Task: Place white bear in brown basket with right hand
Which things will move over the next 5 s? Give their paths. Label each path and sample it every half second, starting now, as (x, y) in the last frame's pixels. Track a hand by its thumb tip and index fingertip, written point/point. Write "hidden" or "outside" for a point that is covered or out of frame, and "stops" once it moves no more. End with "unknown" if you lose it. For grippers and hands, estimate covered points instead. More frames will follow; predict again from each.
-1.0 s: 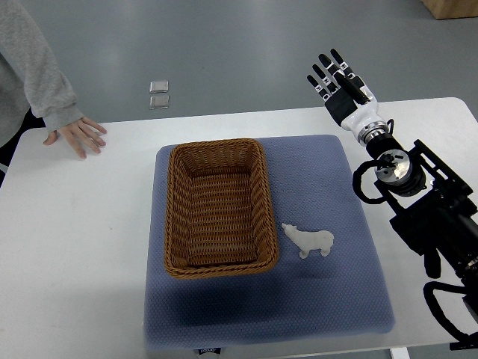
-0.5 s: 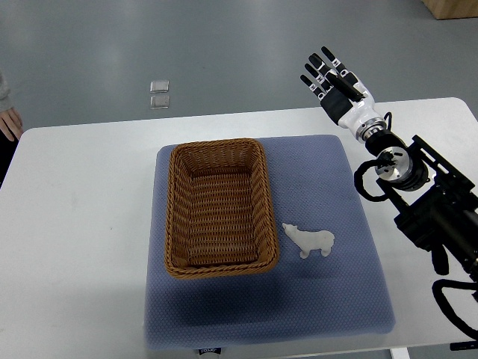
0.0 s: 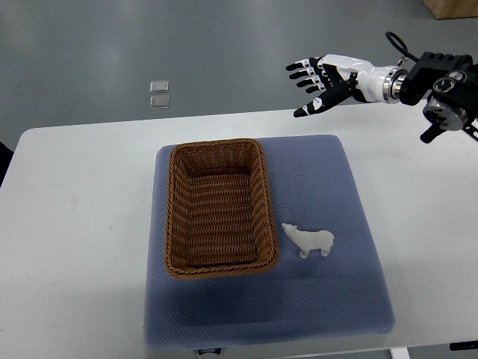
white toy bear: (308, 240) (308, 240) (308, 240) (308, 240) (308, 240) (308, 240) (314, 225) (340, 151) (355, 94) (230, 112) (199, 170)
black and white robot hand: (296, 114)/(288, 68) (349, 162)/(310, 125) (336, 189)/(303, 151) (324, 217)/(295, 179) (314, 242)/(290, 204) (314, 254)/(291, 219) (318, 237)/(305, 212) (345, 164)/(331, 137) (359, 106)/(345, 79) (235, 121)/(221, 97) (203, 179)/(190, 157)

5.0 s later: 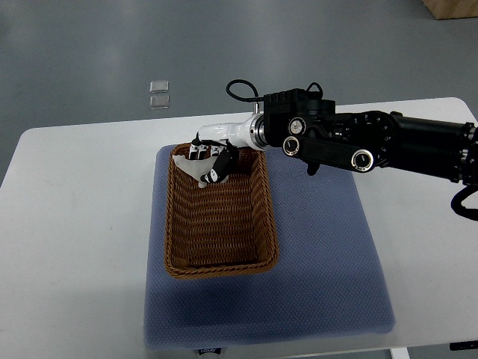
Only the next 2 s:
white toy bear: (199, 171) (204, 189) (206, 196) stops
black and white robot hand: (203, 179)/(190, 157) (206, 197)/(195, 176) (210, 202)/(192, 167) (227, 152)/(207, 105) (281, 80)/(285, 47)

